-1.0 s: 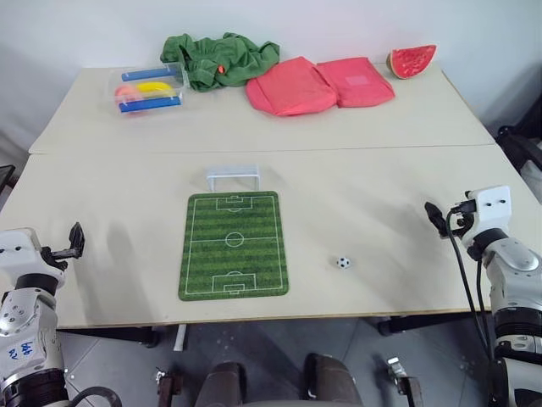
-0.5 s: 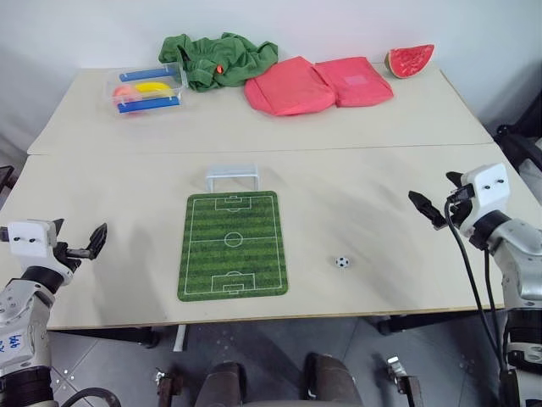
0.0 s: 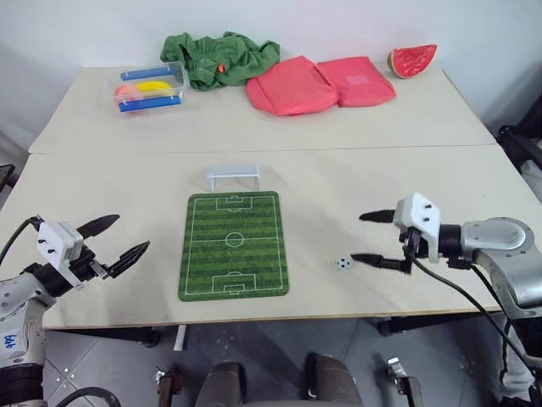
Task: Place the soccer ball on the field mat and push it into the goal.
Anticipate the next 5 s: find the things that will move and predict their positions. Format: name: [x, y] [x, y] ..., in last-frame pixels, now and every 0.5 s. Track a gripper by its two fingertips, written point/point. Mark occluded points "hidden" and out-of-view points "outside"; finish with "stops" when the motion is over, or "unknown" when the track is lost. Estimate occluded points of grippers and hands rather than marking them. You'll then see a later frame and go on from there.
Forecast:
small black and white soccer ball: [342, 263] [342, 263] [325, 257] [269, 247] [241, 269] [224, 282] [224, 282] [224, 282] [224, 282] [224, 282] [218, 220]
left gripper: [119, 215]/[150, 242] [134, 227]/[161, 255] [134, 229]/[161, 258] [139, 244]/[160, 279] [132, 258]/[149, 296] [127, 263]/[145, 303] [130, 256]/[148, 296] [132, 249]/[150, 289] [135, 247]/[154, 287] [138, 245]/[155, 285] [138, 238]/[156, 276]
right gripper: [358, 218]/[351, 255] [334, 246]/[335, 283] [317, 251]/[319, 265] [260, 240]/[263, 256] [233, 263]/[236, 278] [216, 276]/[218, 292] [210, 269]/[214, 290] [204, 262]/[210, 289] [217, 287]/[218, 293] [215, 294]/[216, 300] [231, 218]/[231, 222]

